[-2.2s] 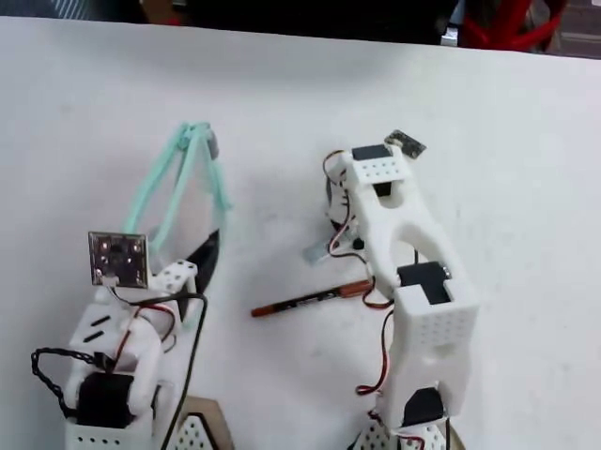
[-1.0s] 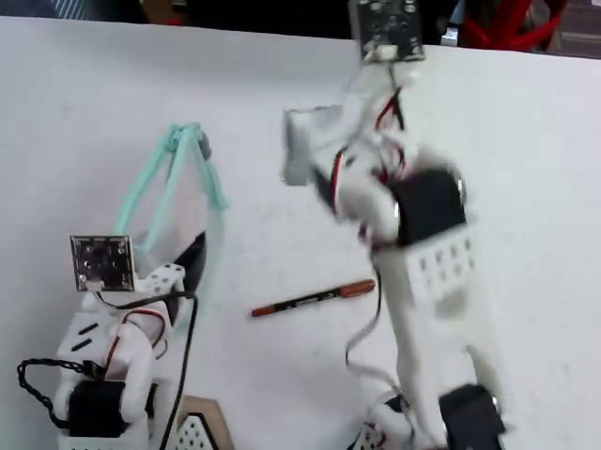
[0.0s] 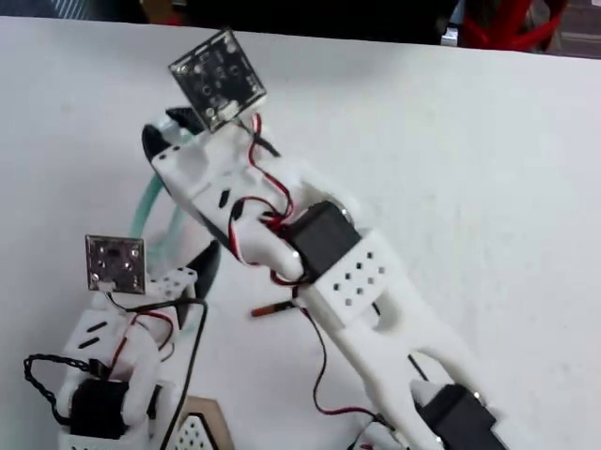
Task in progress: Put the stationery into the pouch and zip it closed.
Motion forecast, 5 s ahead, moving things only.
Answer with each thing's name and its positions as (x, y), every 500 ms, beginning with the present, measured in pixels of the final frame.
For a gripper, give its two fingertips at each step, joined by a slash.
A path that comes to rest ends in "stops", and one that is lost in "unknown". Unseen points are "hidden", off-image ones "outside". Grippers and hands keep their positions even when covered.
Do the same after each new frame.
translucent pouch with mint zipper: (180, 215) (186, 217) (188, 217) (182, 214) (163, 214) (163, 212) (170, 213) stops
small pale blue stationery item: (170, 130) (191, 167) hidden hidden hidden hidden hidden hidden hidden hidden hidden
black marker with red-brown cap: (313, 298) (313, 298) (313, 298) (313, 298) (313, 298) (313, 298) (313, 298) (313, 298) (315, 316) (321, 311) (376, 278)
left gripper: (141, 241)/(218, 239) (143, 240)/(220, 239) (142, 240)/(219, 238) (129, 240)/(206, 230) (97, 240)/(174, 217) (105, 239)/(184, 217) (128, 237)/(208, 220) stops
right gripper: (147, 125)/(166, 111) (172, 161)/(190, 147) (175, 182)/(215, 147) (272, 148)/(317, 130) (331, 187)/(375, 180) (356, 227)/(398, 230) (358, 256)/(396, 265) (342, 276)/(377, 286) (339, 274)/(366, 291) (347, 263)/(370, 277) (412, 239)/(430, 255)

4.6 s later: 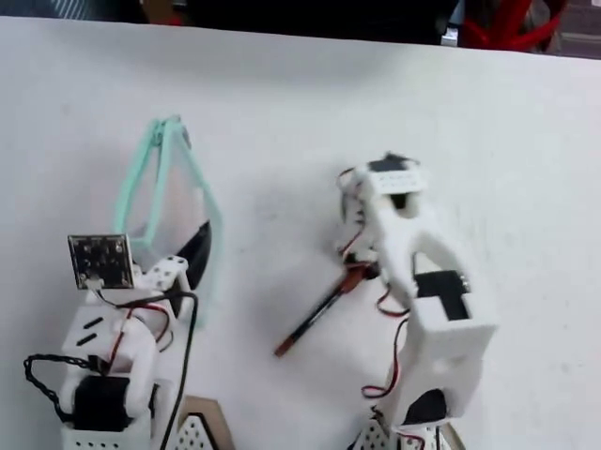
black marker with red-brown cap: (322, 309) (390, 270) (391, 273) (392, 276) (393, 278) (401, 276) (403, 266) (382, 219) (350, 162) (276, 136) (225, 127)
left gripper: (129, 237)/(209, 220) (129, 237)/(209, 220) (129, 237)/(209, 220) (129, 237)/(209, 220) (129, 237)/(209, 220) (129, 237)/(209, 221) (130, 238)/(209, 224) (134, 242)/(209, 234) (130, 247)/(207, 238) (127, 246)/(203, 236) (128, 243)/(201, 234)
right gripper: (349, 261)/(372, 274) (428, 233)/(445, 250) (424, 238)/(442, 256) (420, 242)/(438, 261) (416, 246)/(435, 266) (425, 241)/(443, 259) (427, 229)/(444, 244) (400, 179)/(418, 190) (359, 124)/(381, 125) (267, 106)/(292, 95) (206, 105)/(233, 88)

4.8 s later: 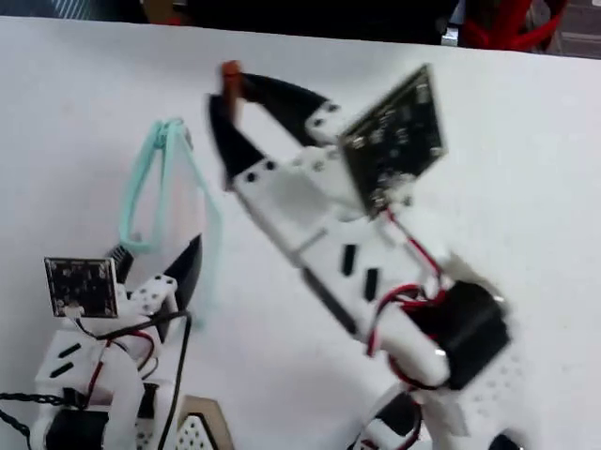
translucent pouch with mint zipper: (173, 212) (177, 212) (182, 212) (185, 213) (185, 213) (179, 211) (176, 207) (172, 203) (225, 201) (291, 198) (327, 202)
black marker with red-brown cap: (231, 120) (215, 136) (200, 153) (191, 165) (188, 172) hidden hidden hidden hidden hidden hidden
left gripper: (126, 245)/(200, 234) (131, 241)/(202, 234) (135, 237)/(203, 234) (137, 235)/(205, 234) (136, 236)/(205, 234) (131, 238)/(201, 232) (126, 235)/(184, 223) (121, 232)/(167, 214) (175, 222)/(214, 212) (243, 210)/(277, 213) (279, 210)/(312, 219)
right gripper: (212, 95)/(239, 77) (198, 121)/(223, 105) (183, 147)/(207, 132) (175, 165)/(198, 150) (173, 174)/(199, 152) (190, 170)/(231, 134) (256, 184)/(297, 164) (322, 197)/(362, 194) (362, 191)/(401, 195) (394, 180)/(433, 190) (420, 168)/(460, 182)

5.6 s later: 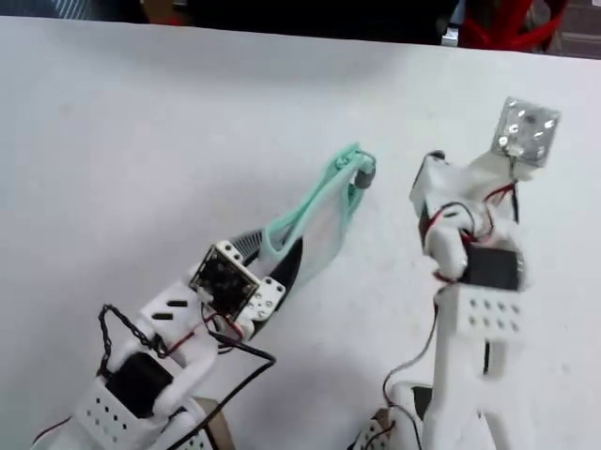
translucent pouch with mint zipper: (316, 217) (313, 217) (311, 218) (307, 217) (304, 216) (309, 217) stops
right gripper: (436, 153)/(481, 167) (386, 163)/(416, 159) (355, 175)/(378, 160) (349, 173)/(372, 158) (346, 152)/(367, 136) (350, 147)/(369, 130) (334, 172)/(347, 163) (307, 217)/(316, 210) (314, 226)/(337, 213) (338, 196)/(383, 174) (319, 171)/(365, 149)

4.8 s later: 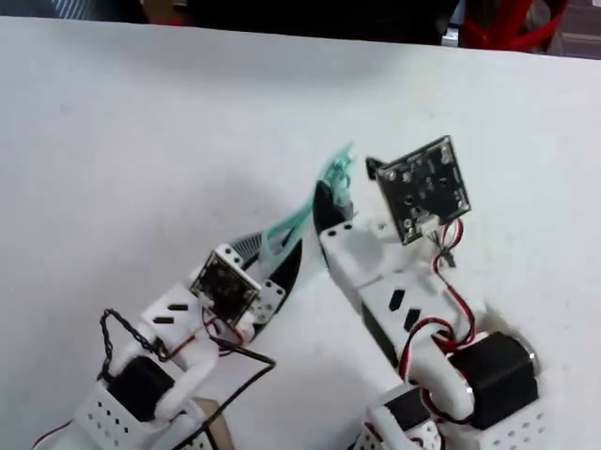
translucent pouch with mint zipper: (307, 220) (307, 220) (307, 220) (300, 220) (287, 222) (283, 227) (280, 233) (280, 232) (288, 221) stops
left gripper: (266, 233)/(302, 239) (266, 233)/(302, 239) (265, 232)/(302, 238) (256, 231)/(298, 236) (236, 232)/(288, 234) (236, 236)/(278, 232) (239, 242)/(285, 238) (239, 241)/(285, 239) (240, 238)/(285, 236) stops
right gripper: (320, 181)/(367, 157) (322, 171)/(362, 153) (326, 170)/(355, 159) (326, 167)/(342, 162) (321, 166)/(335, 162) (313, 172)/(327, 168) (294, 198)/(307, 189) (277, 222)/(289, 210) (268, 232)/(297, 195) (315, 196)/(350, 131) (325, 188)/(335, 122)

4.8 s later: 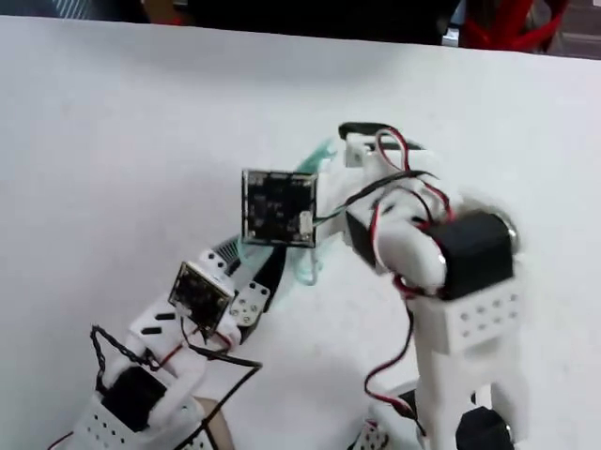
translucent pouch with mint zipper: (290, 221) (291, 221) (292, 223) (279, 231) (252, 245) (223, 239) (199, 217) (221, 221) (265, 229) (266, 262) (257, 257)
left gripper: (242, 235)/(285, 235) (242, 235)/(285, 235) (243, 235)/(288, 237) (225, 232)/(279, 235) (203, 224)/(260, 238) (184, 221)/(242, 238) (153, 226)/(213, 221) (176, 233)/(218, 226) (237, 243)/(261, 269) (239, 267)/(254, 294) (231, 255)/(249, 283)
right gripper: (326, 194)/(340, 129) (323, 179)/(329, 111) (319, 174)/(317, 127) (317, 176)/(320, 154) (303, 208)/(311, 188) (305, 241)/(314, 221) (299, 226)/(311, 204) (289, 206)/(305, 183) (330, 212)/(343, 141) (341, 202)/(345, 136) (310, 217)/(311, 151)

